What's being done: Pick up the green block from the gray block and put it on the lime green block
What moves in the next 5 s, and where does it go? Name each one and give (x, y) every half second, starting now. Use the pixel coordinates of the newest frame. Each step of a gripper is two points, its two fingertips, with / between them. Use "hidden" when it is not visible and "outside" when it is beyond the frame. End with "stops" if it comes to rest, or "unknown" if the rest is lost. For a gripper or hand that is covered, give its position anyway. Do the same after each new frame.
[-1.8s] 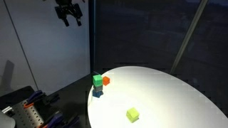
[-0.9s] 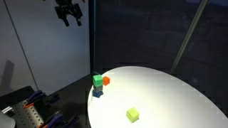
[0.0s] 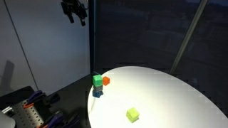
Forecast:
gripper: (83, 26)/(73, 23) (90, 28)/(82, 24) (94, 33)/(88, 28) (97, 40)/(93, 35) (99, 48)/(96, 42) (100, 49)/(98, 44) (100, 49)/(98, 44) (99, 52)/(97, 47) (98, 58)/(96, 52) (100, 62)/(96, 56) (100, 66)/(97, 60)

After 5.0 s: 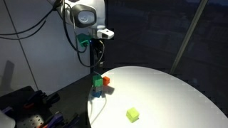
green block: (98, 80) (98, 80) (98, 80) (98, 80) (98, 80) (98, 80) (98, 80) (98, 81) (99, 80) (101, 78) (103, 77)
gripper: (100, 66)/(97, 60) (99, 71)/(96, 64) (100, 75)/(96, 68) (100, 78)/(96, 71) (99, 80)/(96, 73) (99, 82)/(96, 75) (100, 83)/(96, 76) (99, 84)/(97, 79) (99, 82)/(97, 79) (100, 78)/(98, 74) (103, 80)/(102, 76)

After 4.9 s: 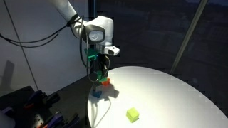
green block: (102, 76) (107, 79) (111, 82) (116, 85) (121, 90) (124, 94) (126, 97) (128, 100) (130, 102) stops
gripper: (103, 79)/(101, 75) (106, 83)/(105, 79) (110, 85)/(108, 81) (116, 89)/(115, 84) (120, 94)/(120, 89) (123, 98)/(124, 92) (125, 101)/(126, 95) (128, 104)/(128, 98) (130, 106)/(130, 100) stops

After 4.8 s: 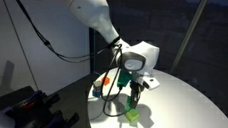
green block: (131, 104) (131, 104) (130, 104) (131, 106) (131, 107) (131, 109) stops
gripper: (131, 107)/(131, 102) (130, 108)/(131, 102) (130, 108)/(130, 102) (131, 108)/(131, 103) (131, 111)/(131, 105) (131, 113)/(131, 105) (131, 114)/(132, 102) (131, 113)/(132, 102) (134, 108)/(133, 97) (135, 101)/(132, 90) (131, 95)/(125, 85)

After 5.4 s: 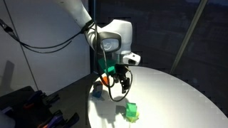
gripper: (123, 93)/(117, 83) (117, 89)/(110, 79) (115, 88)/(108, 78) (115, 88)/(108, 78) (115, 88)/(109, 78) (116, 84)/(109, 74) (115, 78)/(106, 69) (113, 70)/(105, 62) (108, 64)/(99, 58) (100, 58)/(91, 53) (97, 54)/(88, 49)

